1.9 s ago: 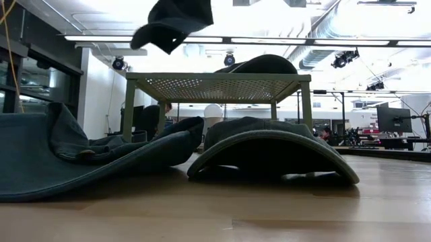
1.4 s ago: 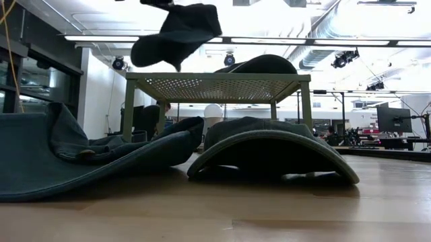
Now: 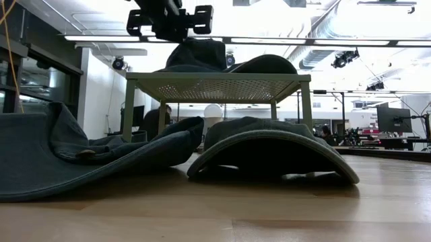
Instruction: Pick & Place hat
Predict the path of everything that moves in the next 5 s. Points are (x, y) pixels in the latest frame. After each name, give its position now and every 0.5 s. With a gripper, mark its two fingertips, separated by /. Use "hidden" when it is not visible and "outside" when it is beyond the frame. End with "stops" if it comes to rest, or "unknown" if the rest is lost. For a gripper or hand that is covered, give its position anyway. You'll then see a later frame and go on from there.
dark blue cap: (194, 60) (197, 62) (199, 55) (195, 44) (193, 49) (191, 54) (193, 58) stops
robot's left gripper: (187, 38)/(187, 38) (193, 47)/(193, 47) (196, 30)/(196, 30) (190, 13)/(190, 13) (188, 18)/(188, 18) (187, 26)/(187, 26) (192, 35)/(194, 35) (191, 24)/(203, 26) (195, 2)/(195, 16) (142, 13)/(139, 24) (125, 22)/(122, 32)
robot's right gripper: outside outside outside outside outside outside outside outside outside/(285, 2) outside/(284, 2) (286, 18)/(282, 27)

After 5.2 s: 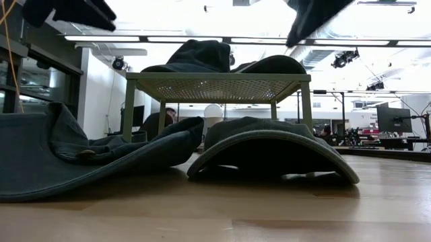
dark green cap: (271, 148) (271, 148) (271, 148) (274, 150) (291, 151) (333, 143) (376, 94) (387, 62) (381, 44) (350, 16) (296, 7)
robot's left gripper: (118, 13)/(117, 23) (118, 13)/(121, 18) (116, 26)/(118, 32) (116, 25)/(118, 31) (116, 25)/(118, 31) (116, 25)/(119, 30) (117, 24)/(119, 30) (117, 23)/(120, 29) (119, 17)/(122, 23) (121, 5)/(125, 12) (121, 4)/(125, 11)
robot's right gripper: (300, 36)/(288, 45) (285, 113)/(273, 106) (277, 123)/(269, 119) (277, 134)/(271, 131) (291, 134)/(291, 134) (343, 127)/(343, 127) (427, 58)/(427, 58) outside (423, 15)/(423, 15) outside outside

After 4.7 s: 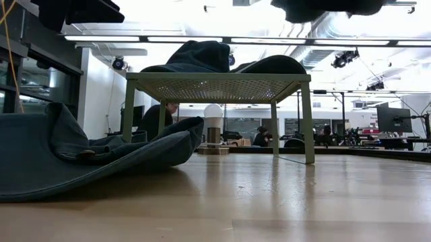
dark green cap: (327, 0) (275, 11) (252, 42) (250, 54) (251, 54) (249, 54) (246, 55) stops
robot's left gripper: (121, 4)/(125, 11) (121, 5)/(125, 12) (121, 7)/(125, 14) (121, 8)/(125, 14) (121, 8)/(125, 14) (121, 7)/(125, 14) (121, 7)/(125, 14) (121, 8)/(125, 15) (119, 17)/(122, 24) (100, 54)/(101, 56) (74, 76)/(83, 73)
robot's right gripper: outside (292, 0)/(292, 0) (267, 30)/(267, 30) (266, 43)/(266, 43) (268, 43)/(268, 43) (267, 45)/(265, 45) (268, 43)/(261, 44) (278, 8)/(272, 9) outside outside outside

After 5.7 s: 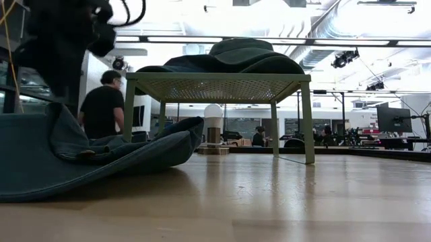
teal blue cap: (84, 153) (84, 153) (84, 154) (76, 155) (55, 137) (46, 111) hidden hidden (116, 0) (108, 1) (122, 1)
robot's left gripper: (63, 87)/(75, 77) (63, 106)/(77, 95) (55, 115)/(71, 104) (60, 106)/(61, 105) (44, 61)/(44, 60) outside outside outside outside outside outside

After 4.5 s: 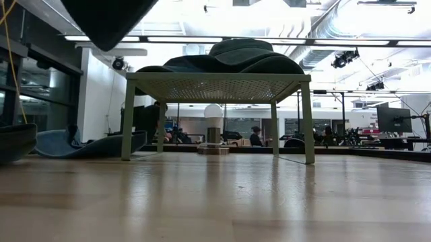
teal blue cap: (108, 1) (122, 1) (130, 0) (141, 1) (181, 5) (221, 10) (250, 14) (236, 16) (222, 18) (217, 18) (202, 11)

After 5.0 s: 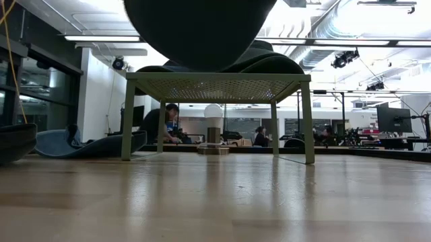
teal blue cap: (202, 11) (214, 11) (211, 23) (192, 7) (162, 3) (164, 16) (166, 33) (168, 50) (169, 56) stops
robot's left gripper: outside outside outside outside outside outside (167, 6)/(167, 6) (173, 30)/(173, 30) (183, 48)/(183, 48) (188, 47)/(188, 47) (186, 48)/(190, 46)

